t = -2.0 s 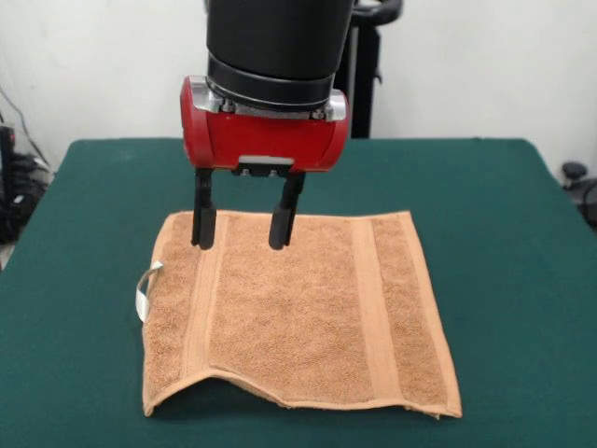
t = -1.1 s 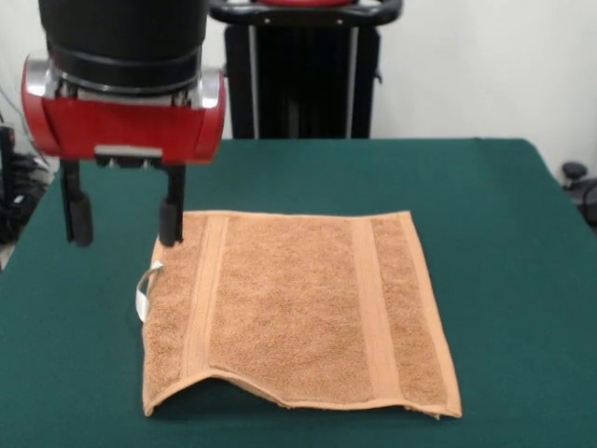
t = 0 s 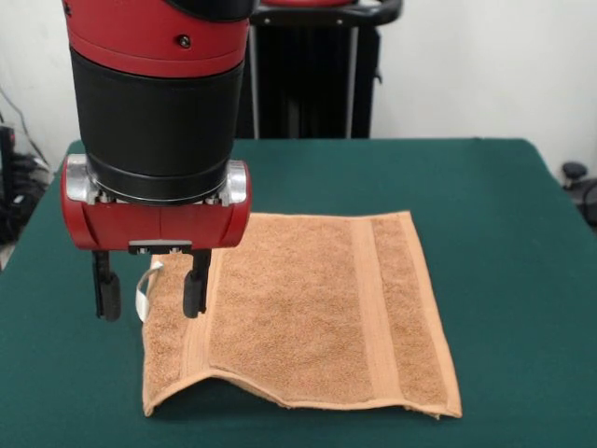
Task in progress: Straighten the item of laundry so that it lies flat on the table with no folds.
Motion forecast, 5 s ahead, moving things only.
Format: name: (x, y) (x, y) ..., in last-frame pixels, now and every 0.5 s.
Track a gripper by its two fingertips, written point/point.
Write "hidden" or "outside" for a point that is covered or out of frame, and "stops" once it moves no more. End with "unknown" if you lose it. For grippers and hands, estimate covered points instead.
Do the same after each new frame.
gripper: (190, 318)/(129, 320) (190, 322)/(129, 324) (199, 345)/(142, 349) (208, 360)/(154, 364) (216, 365)/(163, 370) (259, 372)/(205, 374) (275, 370)/(220, 370) (267, 354)/(208, 354) (258, 344)/(196, 342) stops

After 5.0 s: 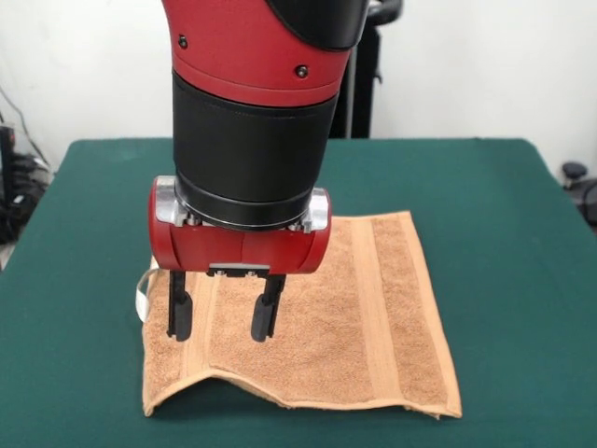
gripper: (257, 342)/(198, 341) (254, 342)/(195, 341) (256, 352)/(199, 352) (250, 391)/(199, 391) (250, 443)/(206, 445) outside (255, 443)/(207, 446) (251, 388)/(199, 389) (228, 359)/(170, 359) (210, 324)/(151, 323) (201, 284)/(142, 281)

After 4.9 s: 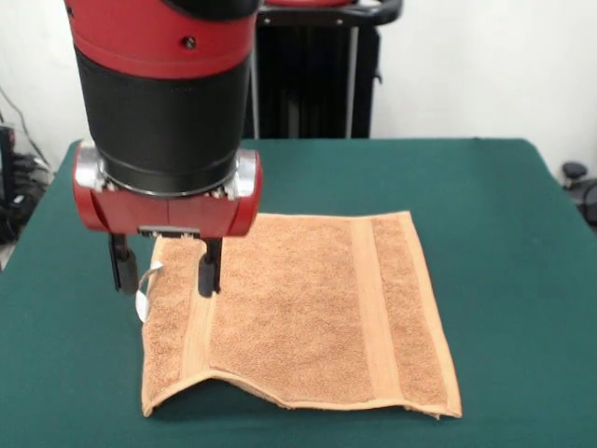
gripper: (203, 292)/(144, 290) (199, 268)/(140, 264) (200, 268)/(142, 264) (212, 267)/(157, 263) (226, 266)/(172, 263) (226, 268)/(171, 265) (225, 284)/(172, 281) (227, 311)/(176, 309) (230, 319)/(181, 318) (227, 330)/(177, 328) (233, 370)/(185, 370)

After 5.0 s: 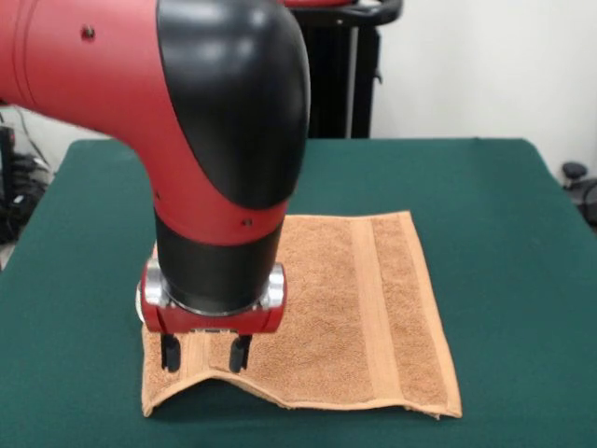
gripper: (234, 373)/(186, 372) (240, 386)/(195, 386) (242, 392)/(197, 393) (241, 394)/(194, 395) (230, 363)/(175, 362) (219, 327)/(158, 324) (218, 311)/(158, 308) (227, 300)/(171, 298) (236, 294)/(182, 292) stops

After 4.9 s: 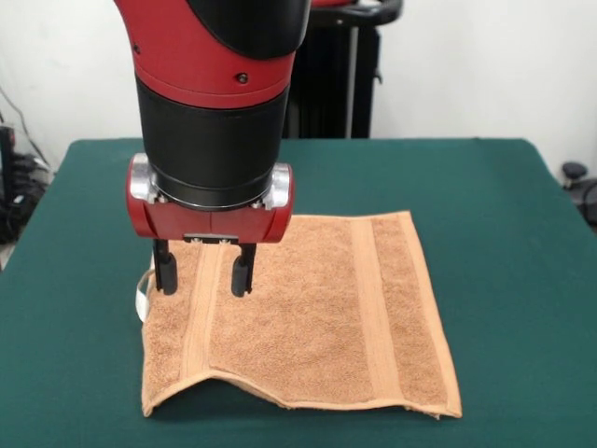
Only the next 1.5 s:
gripper: (237, 297)/(184, 295) (239, 300)/(186, 298) (244, 322)/(195, 321) (244, 354)/(197, 353)

